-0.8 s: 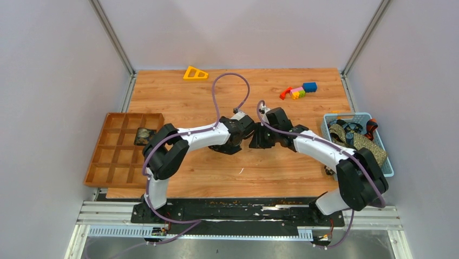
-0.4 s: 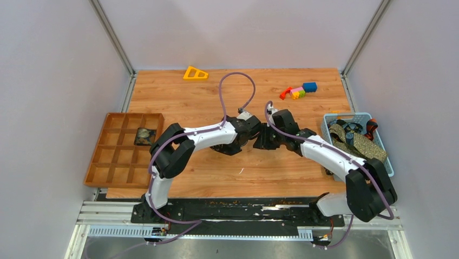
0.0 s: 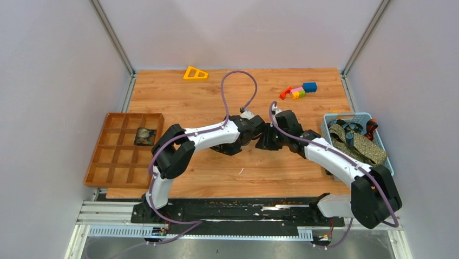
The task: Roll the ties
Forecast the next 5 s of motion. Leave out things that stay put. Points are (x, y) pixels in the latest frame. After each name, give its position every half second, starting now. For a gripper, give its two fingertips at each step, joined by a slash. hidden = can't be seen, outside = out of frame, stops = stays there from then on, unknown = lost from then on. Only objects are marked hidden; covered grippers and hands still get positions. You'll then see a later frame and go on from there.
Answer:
dark patterned tie: (229, 146) (230, 146) (229, 146) (228, 146) (227, 145) (227, 145) (228, 144) (229, 143) (230, 144) (221, 136) (191, 118)
robot's left gripper: (217, 135)/(229, 142) (226, 139)/(240, 145) (230, 140)/(245, 145) (213, 129)/(230, 134) (206, 135)/(222, 139) (213, 141)/(227, 145) (219, 142)/(231, 145) (224, 143)/(235, 145) (228, 144)/(235, 145) (219, 138)/(226, 139) (184, 118)/(192, 117)
robot's right gripper: (256, 147)/(258, 147) (258, 146)/(260, 146) (256, 146)/(259, 146) (248, 147)/(255, 147) (236, 146)/(249, 149) (235, 148)/(247, 151) (236, 149)/(247, 152) (235, 149)/(244, 151) (237, 148)/(246, 150) (243, 145)/(256, 144) (244, 146)/(257, 145)

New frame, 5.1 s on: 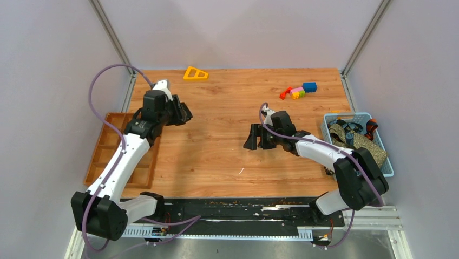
dark patterned tie: (184, 114) (147, 118) (127, 129) (128, 135) stops
robot's left gripper: (177, 115)/(185, 113) (138, 115)/(146, 110) (120, 131)/(126, 124) (124, 139)/(129, 132) (124, 143)/(129, 135) (124, 143)/(129, 133) (126, 143)/(133, 130) (122, 144)/(130, 129) (123, 143)/(130, 131) (119, 132)/(130, 115) (158, 133)/(175, 126)
robot's right gripper: (244, 146)/(257, 145) (244, 147)/(257, 146) (244, 148)/(257, 147) (244, 149)/(257, 148) (244, 149)/(257, 148) (244, 149)/(256, 149) (245, 149)/(257, 149) (244, 150)/(256, 149) (244, 150)/(256, 149) (244, 149)/(256, 148) (246, 132)/(261, 126)

